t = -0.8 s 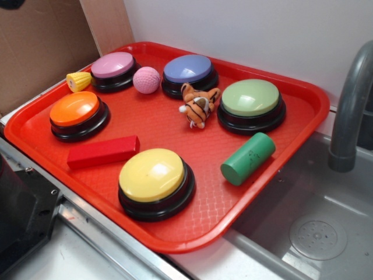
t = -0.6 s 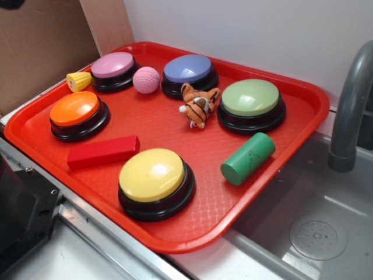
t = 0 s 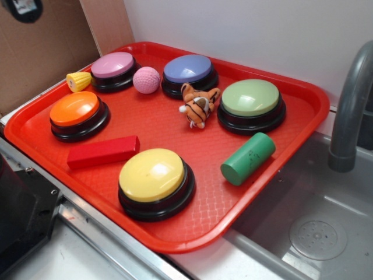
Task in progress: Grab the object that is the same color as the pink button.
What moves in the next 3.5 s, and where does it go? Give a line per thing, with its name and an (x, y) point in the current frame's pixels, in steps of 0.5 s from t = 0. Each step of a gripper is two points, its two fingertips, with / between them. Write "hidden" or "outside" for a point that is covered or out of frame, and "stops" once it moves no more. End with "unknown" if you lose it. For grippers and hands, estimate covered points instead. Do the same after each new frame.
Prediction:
pink dimpled ball: (146, 80) (146, 80) (146, 80) (146, 80) (146, 80) (146, 80) (143, 82) (124, 79)
robot's right gripper: (18, 5)/(38, 22) (76, 18)/(78, 41) (118, 38)/(116, 63) (146, 57)/(146, 83) (159, 69)/(158, 94) (158, 73)/(157, 93) (151, 81)/(150, 95) (129, 69)/(131, 79)

